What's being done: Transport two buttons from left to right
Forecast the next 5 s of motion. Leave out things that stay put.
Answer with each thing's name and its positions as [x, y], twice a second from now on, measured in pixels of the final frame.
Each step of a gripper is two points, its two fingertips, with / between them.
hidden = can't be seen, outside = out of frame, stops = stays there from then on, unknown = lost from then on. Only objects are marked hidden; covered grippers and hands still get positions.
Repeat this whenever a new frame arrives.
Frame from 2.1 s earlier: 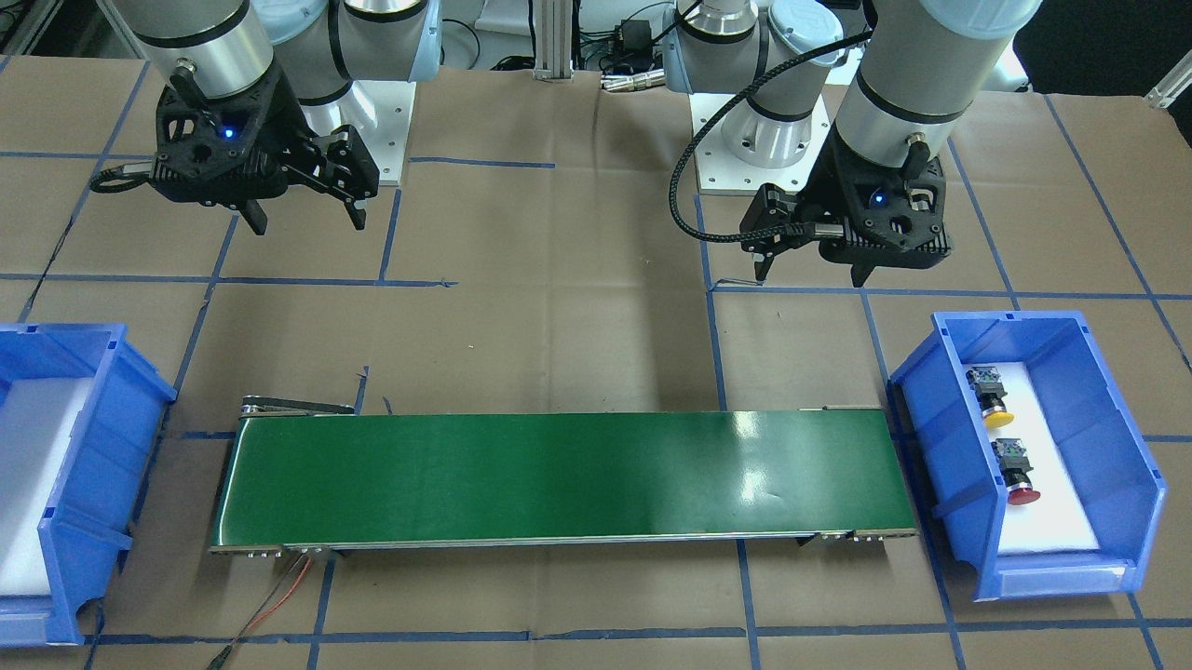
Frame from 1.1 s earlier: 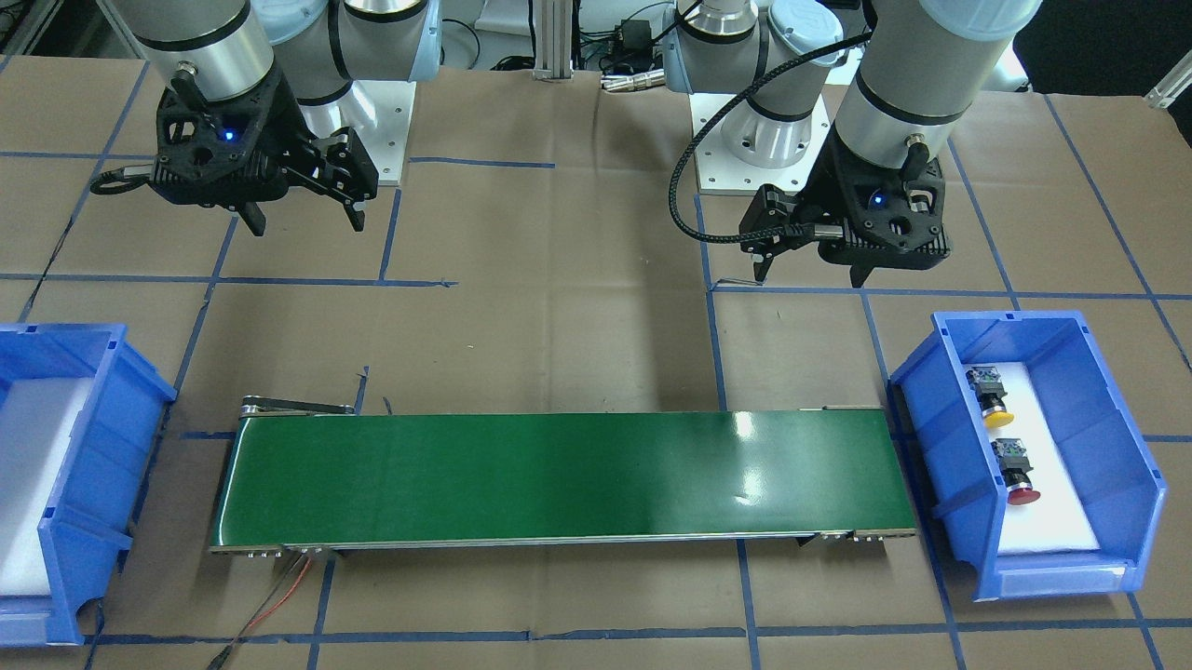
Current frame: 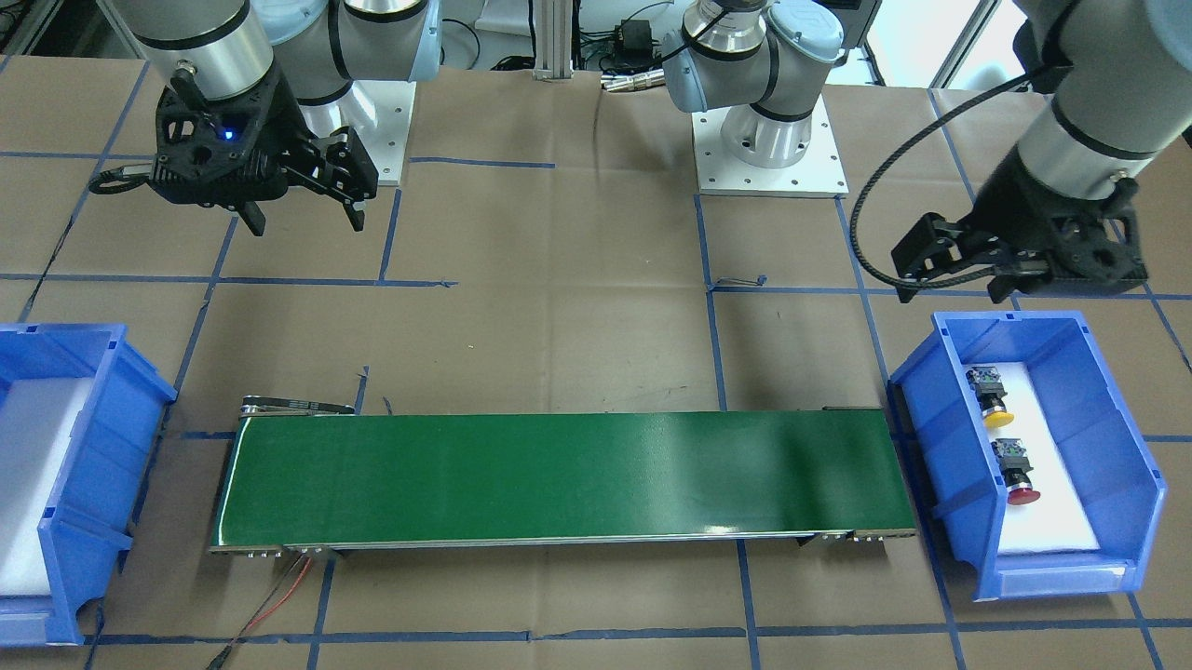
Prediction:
yellow push button: [989, 396] [989, 396] [989, 396] [989, 396] [989, 396] [991, 396] [999, 396] [1006, 396] [1028, 388] [1088, 359] [1081, 361]
robot's left gripper: [1032, 296]/[949, 294] [1124, 277]/[1049, 275] [1116, 285]/[1047, 284] [1080, 329]/[1013, 328] [1047, 369]/[983, 368] [1021, 386]/[960, 385] [1011, 391]/[954, 389] [998, 394]/[964, 394] [1021, 390]/[994, 389] [1082, 350]/[1052, 350] [1095, 351]/[1062, 350]

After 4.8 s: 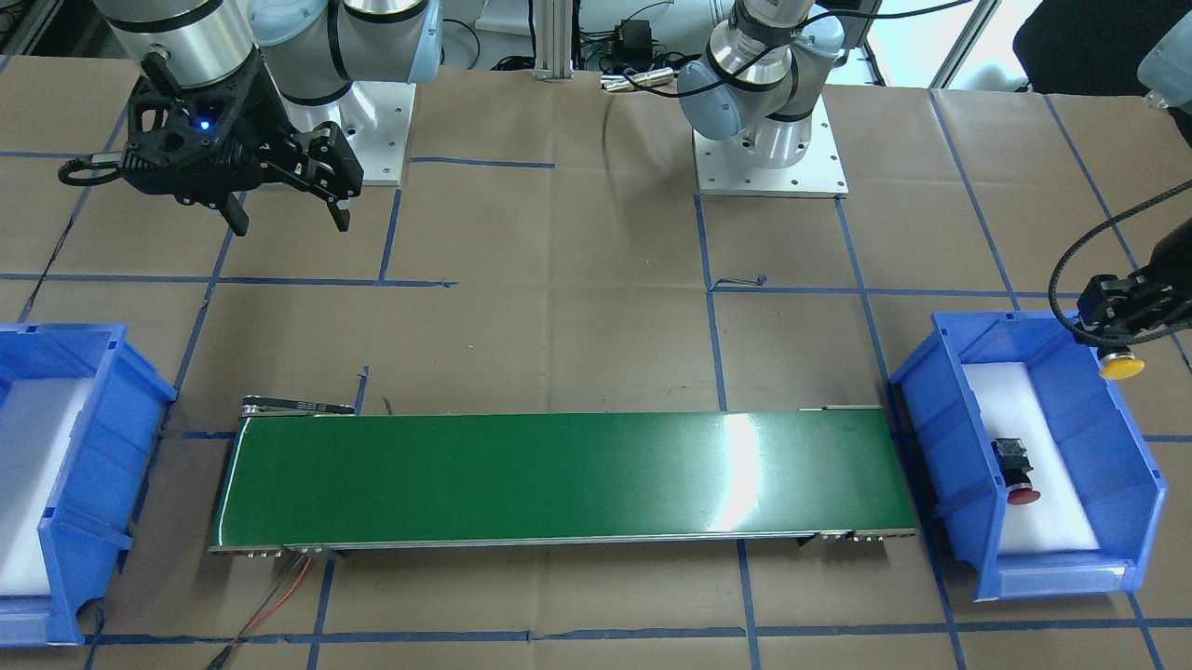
yellow push button: [1114, 348] [1020, 385] [927, 422] [834, 459] [811, 460] [791, 460] [772, 460] [756, 460] [739, 460] [722, 460] [706, 460]
robot's left gripper: [1109, 341]/[1077, 340] [1027, 374]/[993, 374] [891, 413]/[856, 413] [833, 444]/[802, 445] [818, 447]/[788, 447] [846, 446]/[778, 446] [892, 407]/[812, 407] [948, 375]/[862, 377] [1046, 380]/[965, 383] [1122, 388]/[1046, 390] [1124, 412]/[1052, 411]

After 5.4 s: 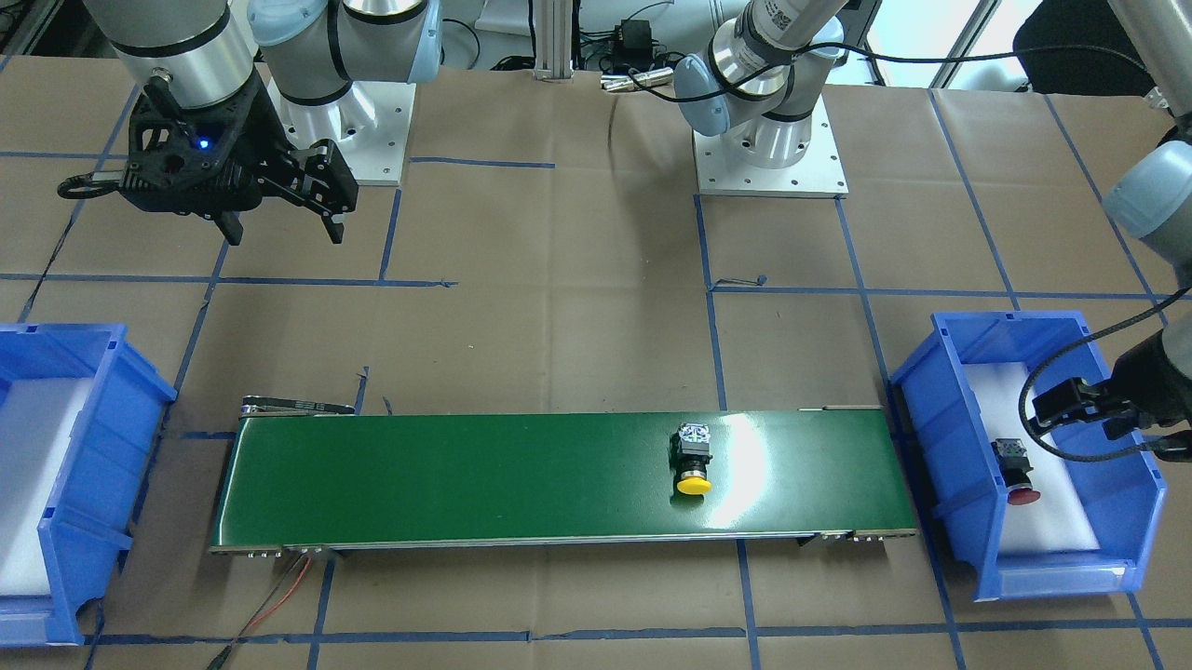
yellow push button: [693, 460] [676, 460] [659, 460] [642, 460] [625, 461] [608, 462] [594, 462] [577, 462] [559, 462] [541, 462] [522, 463]
red push button: [1015, 471] [1015, 471] [1015, 471] [1027, 471] [1041, 471] [1092, 445] [1100, 413] [1044, 408] [955, 417] [897, 429] [874, 442]
robot's left gripper: [1103, 433]/[1033, 431] [1057, 444]/[992, 442] [1042, 459]/[979, 456] [1035, 467]/[982, 464] [1037, 469]/[1007, 468] [1096, 439]/[1064, 437] [1119, 391]/[1085, 389] [1057, 397]/[1022, 396] [954, 405]/[919, 407] [892, 410]/[860, 412] [867, 428]/[836, 430]

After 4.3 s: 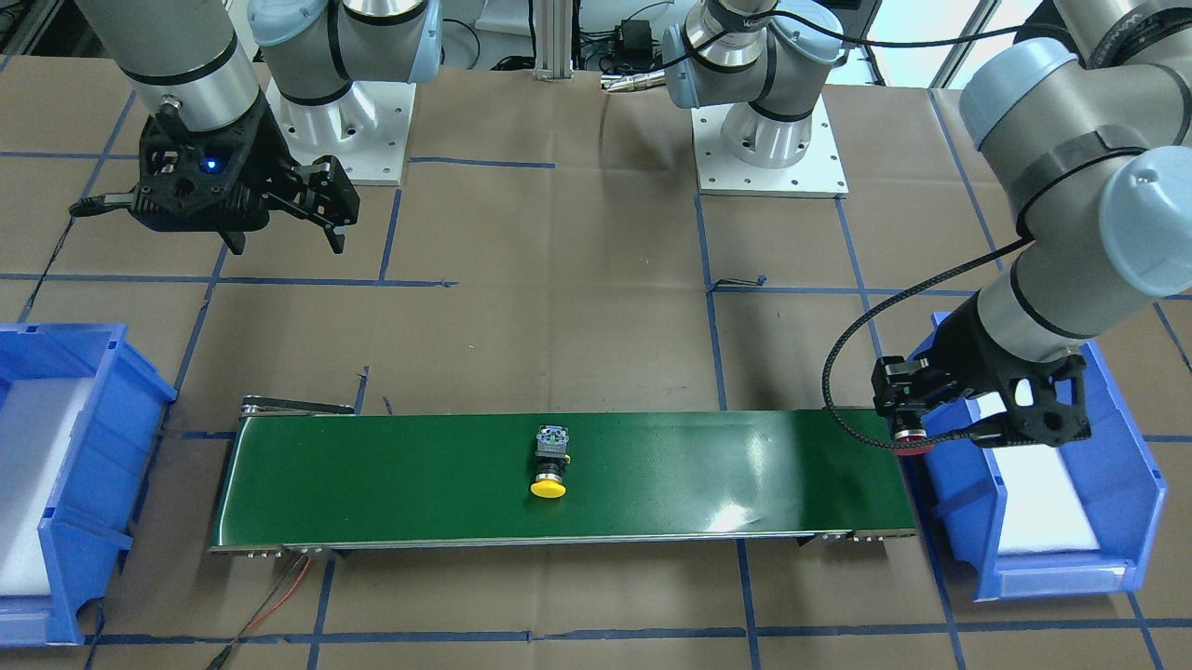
yellow push button: [549, 462] [531, 462] [512, 463] [495, 463] [480, 463] [462, 463] [440, 463] [418, 464] [397, 465] [377, 465] [359, 466]
red push button: [907, 423] [884, 436] [862, 450] [846, 457] [836, 459] [822, 460] [801, 460] [781, 460] [761, 460] [742, 460] [725, 461]
robot's left gripper: [915, 406]/[881, 408] [876, 423]/[845, 425] [862, 434]/[831, 436] [857, 447]/[827, 449] [881, 447]/[820, 452] [898, 427]/[825, 431] [861, 370]/[783, 371] [851, 277]/[771, 276] [857, 264]/[776, 263] [873, 282]/[788, 282] [862, 280]/[777, 279]
robot's right gripper: [334, 247]/[243, 247] [334, 247]/[243, 247] [335, 247]/[243, 248] [336, 252]/[246, 253] [336, 253]/[246, 254] [336, 254]/[246, 254] [337, 254]/[247, 255] [331, 333]/[239, 335] [359, 409]/[275, 413] [371, 452]/[289, 457] [382, 477]/[302, 483]

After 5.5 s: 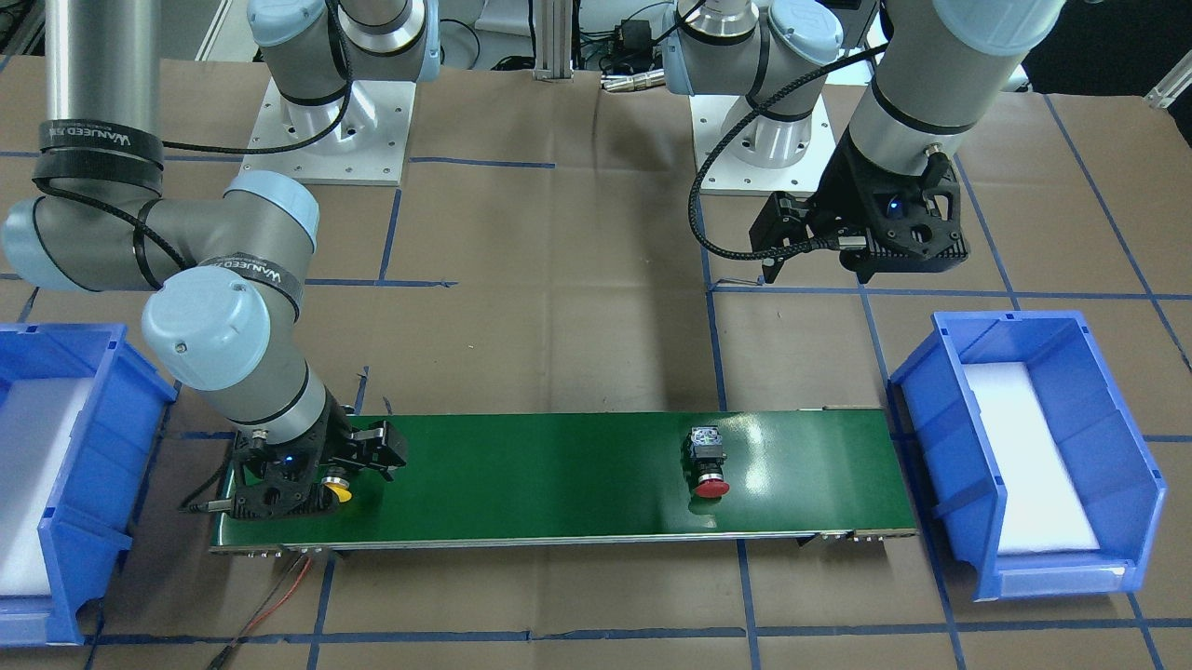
yellow push button: [341, 467] [339, 467] [276, 448] [205, 427] hidden hidden hidden hidden hidden [63, 413] [63, 413]
red push button: [708, 462] [688, 462] [669, 462] [651, 463] [630, 463] [610, 463] [590, 464] [570, 464] [551, 465] [532, 466] [514, 466]
robot's right gripper: [385, 471]/[307, 477] [382, 460]/[310, 465] [343, 452]/[309, 453] [232, 424]/[193, 424] [81, 396]/[38, 398] outside outside [34, 409]/[0, 413] [80, 414]/[49, 418] [90, 419]/[43, 425] [53, 424]/outside

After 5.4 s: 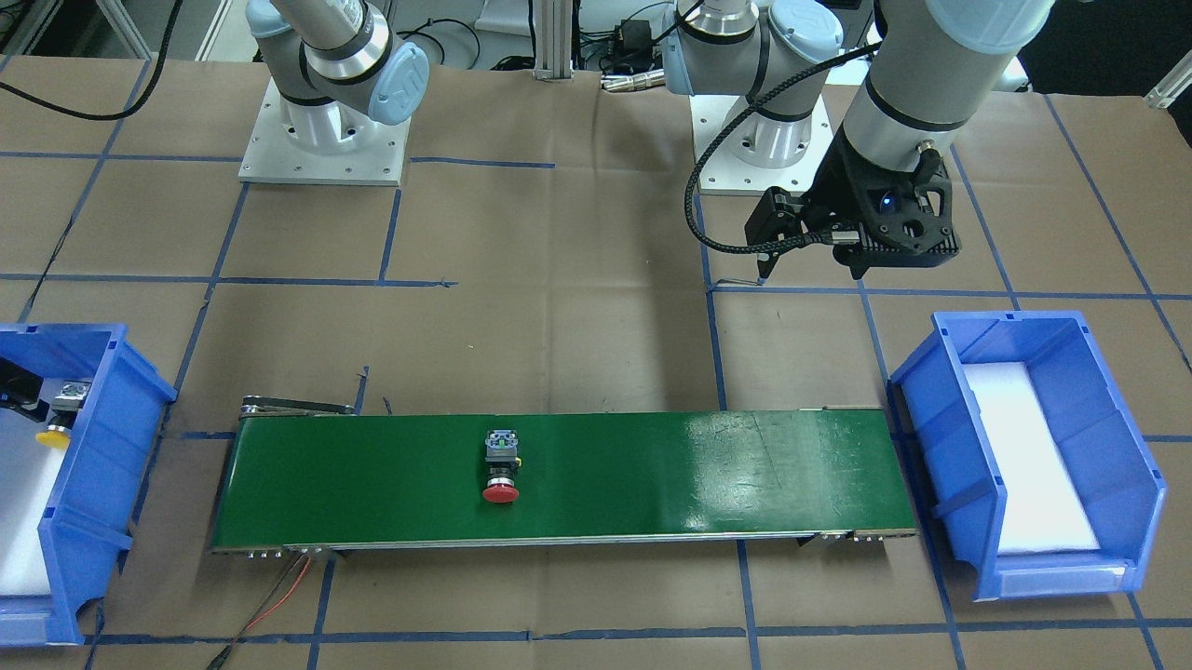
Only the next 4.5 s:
red push button: [501, 467] [479, 467] [457, 467] [441, 467] [425, 467] [409, 467] [382, 469] [362, 470] [347, 471] [345, 471]
robot's right gripper: [20, 410]/outside outside [115, 377]/[3, 376] [245, 401]/[123, 410] [380, 437]/[279, 446] [396, 489]/[305, 496] [388, 503]/[306, 507] [385, 485]/[308, 486] [377, 476]/[312, 475] [347, 477]/[313, 476]

